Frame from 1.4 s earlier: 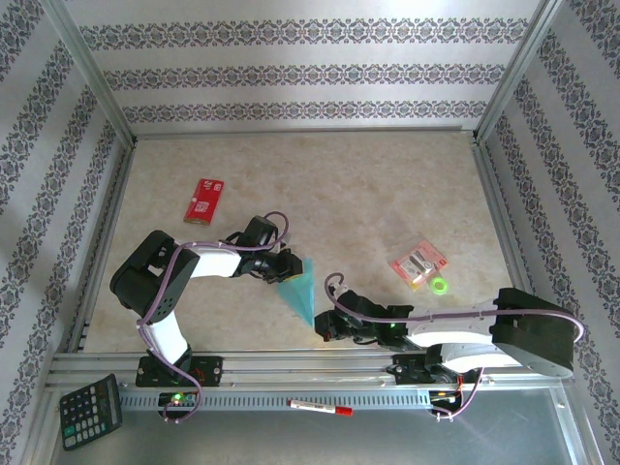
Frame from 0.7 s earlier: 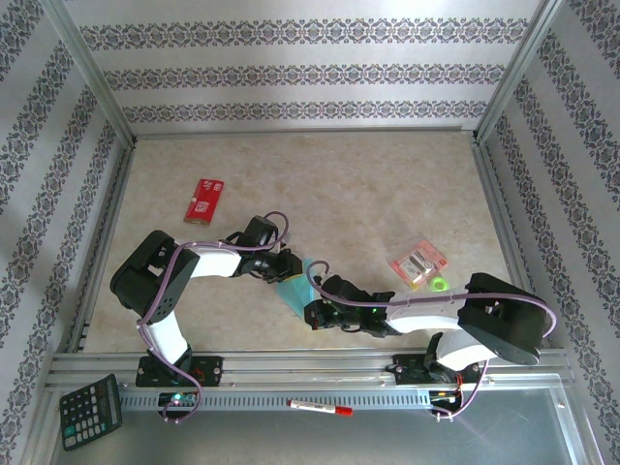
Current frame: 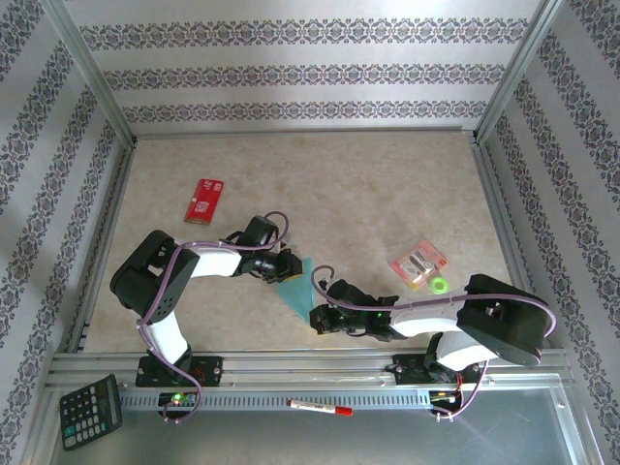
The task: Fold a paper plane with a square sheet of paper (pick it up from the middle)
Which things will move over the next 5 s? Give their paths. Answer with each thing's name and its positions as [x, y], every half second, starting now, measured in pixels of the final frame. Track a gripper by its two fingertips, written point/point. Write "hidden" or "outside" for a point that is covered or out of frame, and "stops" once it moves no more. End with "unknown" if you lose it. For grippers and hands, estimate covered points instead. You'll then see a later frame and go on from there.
robot's right gripper: [311, 320]/[311, 320] [309, 318]/[309, 318] [304, 314]/[304, 314] [305, 321]/[305, 321] [308, 323]/[308, 323] [310, 325]/[310, 325] [315, 332]/[315, 332] [303, 309]/[303, 309] [300, 310]/[300, 310] [303, 313]/[303, 313] [308, 321]/[308, 321]

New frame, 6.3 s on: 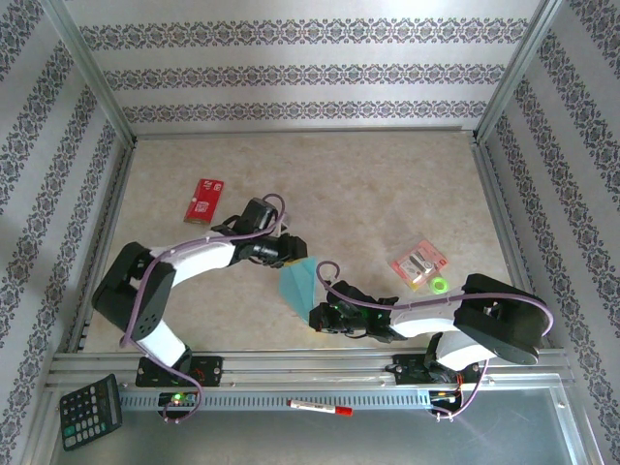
robot's left gripper: [300, 260]/[308, 256] [297, 285]/[298, 285] [306, 305]/[306, 305] [309, 310]/[309, 310] [306, 305]/[306, 305] [306, 286]/[306, 286] [303, 276]/[305, 275] [303, 301]/[307, 299] [303, 296]/[307, 294] [299, 279]/[303, 277] [295, 261]/[299, 259]

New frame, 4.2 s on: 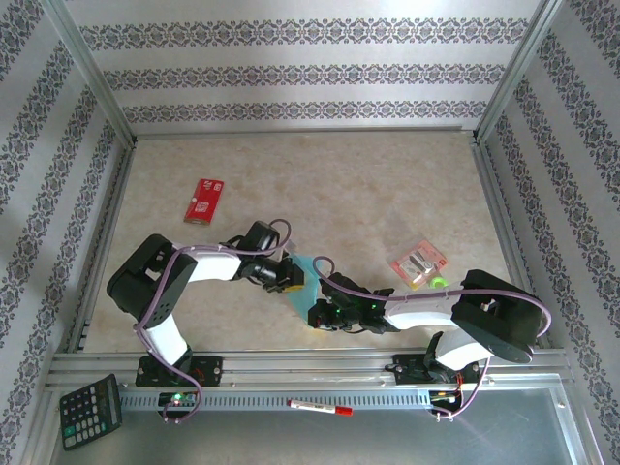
light blue folded paper: [302, 287] [301, 286] [300, 285] [299, 288] [302, 295] [303, 295] [302, 295] [301, 295] [299, 294] [328, 260] [362, 224]
robot's left gripper: [301, 286]/[305, 285] [297, 271]/[301, 269] [292, 251]/[296, 249] [284, 246]/[289, 243] [296, 274]/[298, 273] [299, 276]/[299, 276] [299, 275]/[301, 275] [298, 271]/[302, 269] [295, 266]/[298, 264] [282, 252]/[286, 250] [245, 234]/[252, 227]
robot's right gripper: [311, 323]/[311, 323] [311, 323]/[311, 323] [311, 323]/[311, 323] [313, 324]/[313, 324] [316, 309]/[316, 309] [313, 301]/[319, 300] [313, 300]/[319, 299] [312, 299]/[318, 298] [308, 300]/[313, 300] [313, 289]/[313, 289] [366, 234]/[366, 234]

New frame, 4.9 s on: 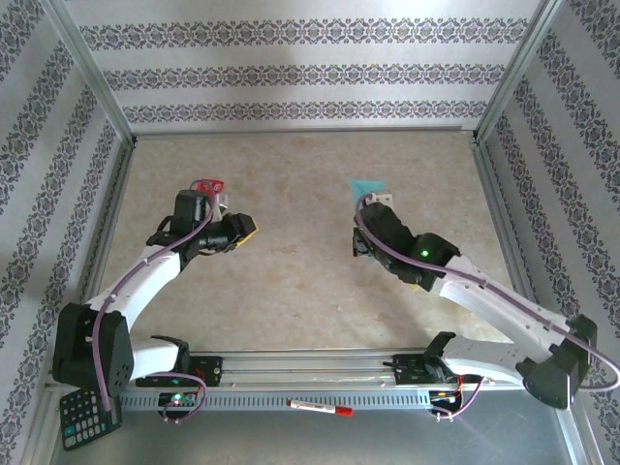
light blue folded paper: [368, 215] [336, 260] [316, 276] [313, 279] [310, 277] [311, 268] [318, 258] [326, 250] [331, 250] [323, 265] [315, 270]
robot's left gripper: [252, 233]/[258, 228] [233, 240]/[240, 231] [227, 247]/[233, 238] [303, 288]/[305, 287] [309, 269]/[310, 268] [305, 247]/[311, 245] [299, 266]/[302, 265] [303, 251]/[307, 250] [331, 268]/[333, 267] [319, 287]/[320, 287] [310, 280]/[311, 279]
robot's right gripper: [364, 229]/[364, 229] [330, 272]/[330, 272] [285, 283]/[294, 279] [338, 265]/[350, 266] [342, 269]/[354, 270] [333, 276]/[345, 277] [327, 269]/[337, 272] [317, 281]/[324, 283] [365, 251]/[375, 256] [355, 260]/[365, 265] [332, 276]/[342, 280]

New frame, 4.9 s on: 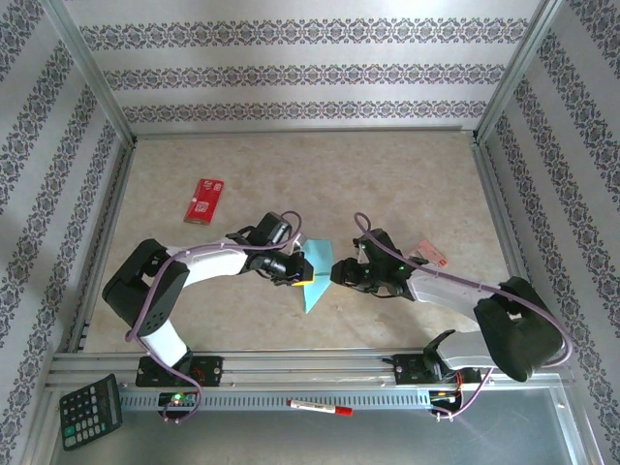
robot's left gripper: [311, 281]/[314, 280] [305, 280]/[305, 280] [305, 281]/[305, 281] [304, 280]/[309, 278] [299, 279]/[314, 286] [297, 283]/[311, 295] [302, 281]/[311, 289] [304, 283]/[308, 287] [304, 284]/[305, 284] [308, 290]/[308, 290] [314, 292]/[314, 292]
robot's right gripper: [333, 276]/[343, 280] [330, 275]/[341, 279] [324, 271]/[333, 274] [328, 269]/[328, 269] [323, 268]/[323, 268] [322, 271]/[322, 271] [321, 271]/[321, 271] [320, 271]/[320, 271] [322, 265]/[325, 269] [348, 254]/[353, 260] [348, 260]/[355, 265]

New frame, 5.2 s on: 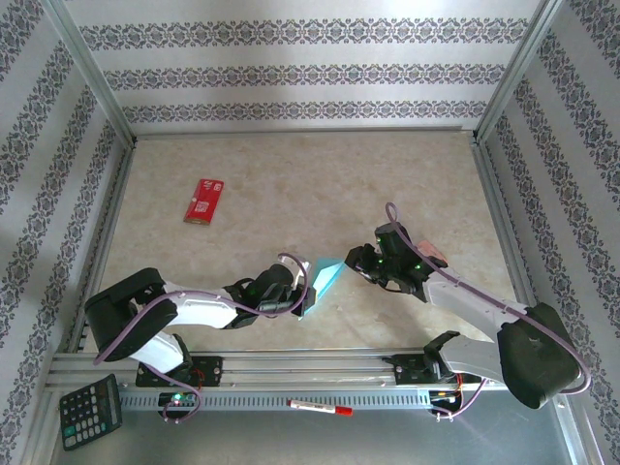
robot's left gripper: [316, 294]/[316, 294] [317, 299]/[317, 299] [315, 297]/[316, 297] [317, 298]/[317, 298] [317, 298]/[317, 298] [319, 298]/[319, 298] [319, 298]/[319, 298] [319, 298]/[319, 298] [319, 298]/[319, 298] [316, 298]/[319, 297] [306, 301]/[313, 300]
robot's right gripper: [347, 261]/[354, 266] [346, 261]/[353, 266] [338, 266]/[345, 269] [322, 277]/[327, 278] [319, 277]/[323, 277] [322, 278]/[326, 278] [322, 279]/[328, 279] [320, 276]/[326, 276] [320, 280]/[325, 280] stops

